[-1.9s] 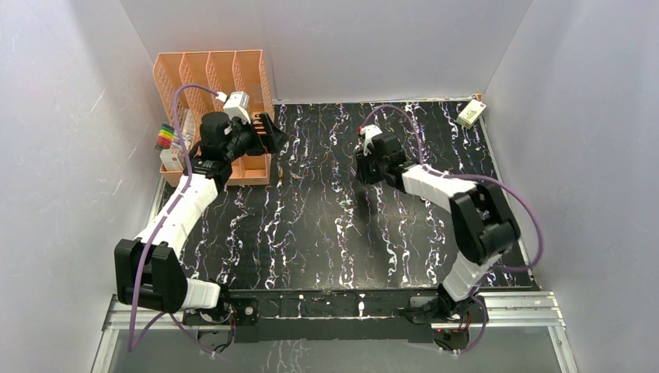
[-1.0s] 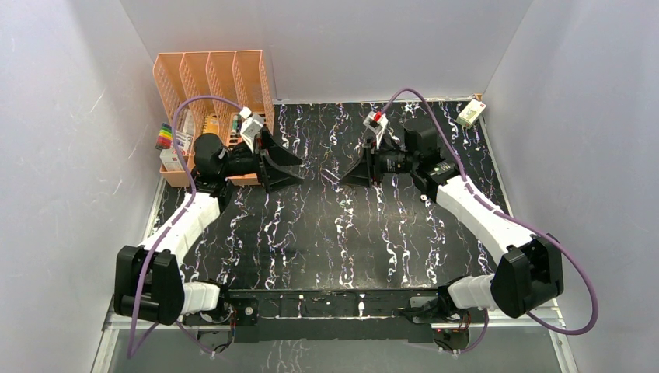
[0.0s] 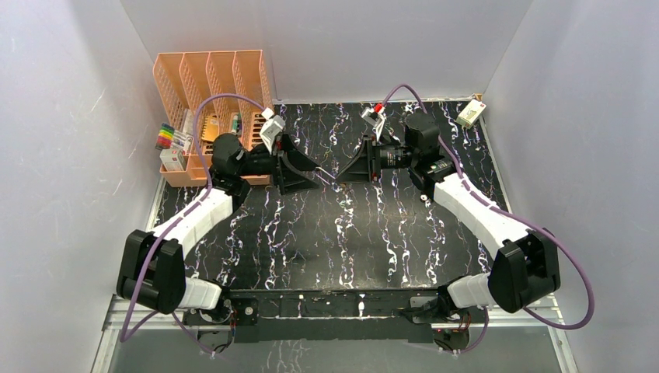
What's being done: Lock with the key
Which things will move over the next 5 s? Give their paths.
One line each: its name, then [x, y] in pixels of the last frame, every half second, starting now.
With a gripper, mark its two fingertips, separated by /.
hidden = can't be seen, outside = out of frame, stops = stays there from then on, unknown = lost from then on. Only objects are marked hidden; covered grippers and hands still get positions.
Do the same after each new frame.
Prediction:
brass padlock with long shackle: [328, 179] [328, 179] [328, 178] [329, 165] [331, 155] [332, 153] [330, 157] [326, 159] [324, 160] [324, 153] [324, 144]
small metal key: [344, 190] [344, 189] [344, 189] hidden [350, 158] [350, 159] hidden hidden hidden hidden hidden
robot's left gripper: [321, 168]/[319, 184] [324, 168]/[323, 180] [325, 172]/[325, 173] [324, 163]/[324, 164] [321, 150]/[321, 151] [321, 150]/[322, 151] [321, 152]/[321, 153] [319, 155]/[319, 156] [319, 155]/[319, 156] [325, 146]/[325, 147] [322, 134]/[322, 135]
robot's right gripper: [335, 178]/[336, 175] [335, 178]/[336, 175] [336, 178]/[336, 175] [336, 167]/[341, 154] [342, 176]/[345, 154] [338, 171]/[341, 150] [337, 160]/[337, 160] [333, 163]/[333, 163] [332, 162]/[332, 162] [330, 156]/[330, 156] [327, 142]/[327, 142]

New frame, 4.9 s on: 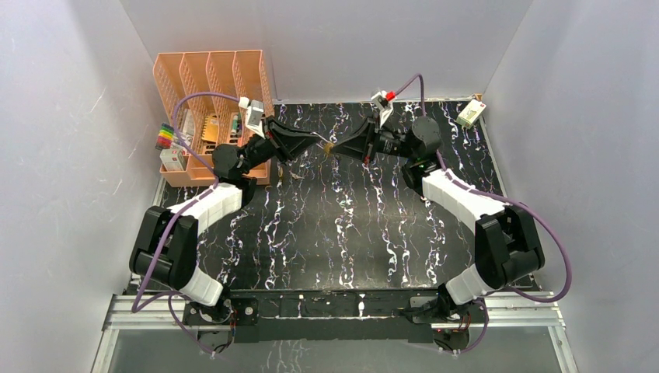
brass padlock with long shackle: [323, 143] [329, 146] [339, 156] [346, 162] [342, 165] stops
robot's left gripper: [323, 139]/[324, 140] [325, 140]/[326, 141] [321, 169]/[321, 171] [307, 160]/[307, 177] [324, 159]/[322, 182] [326, 157]/[325, 174] [326, 157]/[326, 172] [328, 157]/[328, 168] [330, 163]/[330, 164] stops
robot's right gripper: [328, 147]/[328, 147] [334, 144]/[334, 144] [345, 162]/[345, 162] [358, 158]/[358, 158] [352, 163]/[352, 163] [351, 163]/[351, 163] [351, 163]/[351, 163] [350, 163]/[350, 163] [350, 162]/[350, 162] [349, 163]/[349, 161] [354, 160]/[354, 153]

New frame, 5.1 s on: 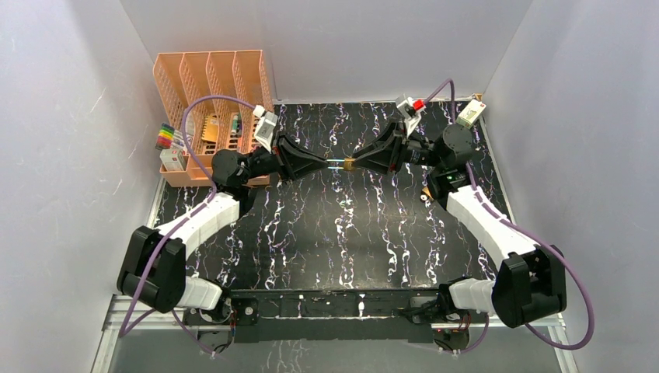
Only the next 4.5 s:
brass padlock with long shackle: [338, 164] [338, 162] [338, 161] [338, 161] [333, 160] [325, 157] [315, 148] [322, 137] [311, 157] [310, 169]
robot's left gripper: [329, 162]/[329, 163] [326, 161]/[326, 162] [325, 158]/[325, 159] [326, 159]/[326, 159] [325, 158]/[325, 159] [309, 154]/[309, 155] [301, 140]/[302, 140] [320, 135]/[322, 135] [305, 165]/[306, 165] [312, 166]/[313, 166]
robot's right gripper: [352, 160]/[353, 154] [356, 160]/[356, 151] [356, 165]/[356, 156] [356, 164]/[356, 160] [355, 161]/[355, 161] [364, 164]/[364, 164] [370, 159]/[370, 159] [356, 149]/[356, 149] [352, 158]/[352, 158] [351, 158]/[351, 158]

